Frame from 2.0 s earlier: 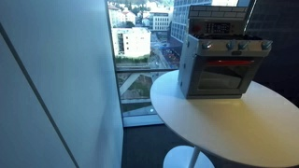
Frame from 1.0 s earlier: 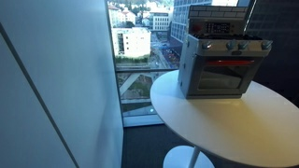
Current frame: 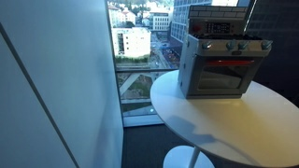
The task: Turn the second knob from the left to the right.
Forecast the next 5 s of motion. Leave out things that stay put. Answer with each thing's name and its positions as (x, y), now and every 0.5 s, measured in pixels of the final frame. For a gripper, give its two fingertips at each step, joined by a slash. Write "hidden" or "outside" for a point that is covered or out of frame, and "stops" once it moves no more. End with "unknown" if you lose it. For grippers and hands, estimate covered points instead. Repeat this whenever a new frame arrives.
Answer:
gripper: outside outside/(291, 14) (296, 21)/(272, 16) (292, 23)/(269, 19) (277, 32)/(256, 27) (265, 38)/(246, 34) (263, 40)/(244, 36) (256, 43)/(238, 40) (249, 45)/(232, 42) (245, 44)/(228, 41) (242, 43)/(227, 39)

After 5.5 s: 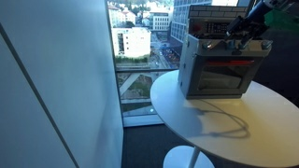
gripper: (241, 43)/(225, 40) (239, 44)/(223, 40) (236, 44)/(223, 42) (233, 45)/(229, 44) (233, 44)/(231, 44) (234, 44)/(231, 44) (233, 44)/(231, 43) (233, 44)/(230, 43) (232, 44)/(230, 43) (233, 44)/(230, 40) (240, 39)/(228, 27)

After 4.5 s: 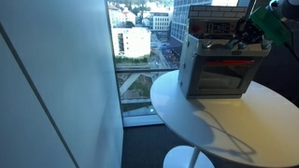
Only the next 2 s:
gripper: (232, 44)/(230, 41) (239, 39)/(228, 28) (248, 41)/(232, 29) (264, 46)/(244, 36) (284, 50)/(259, 41)

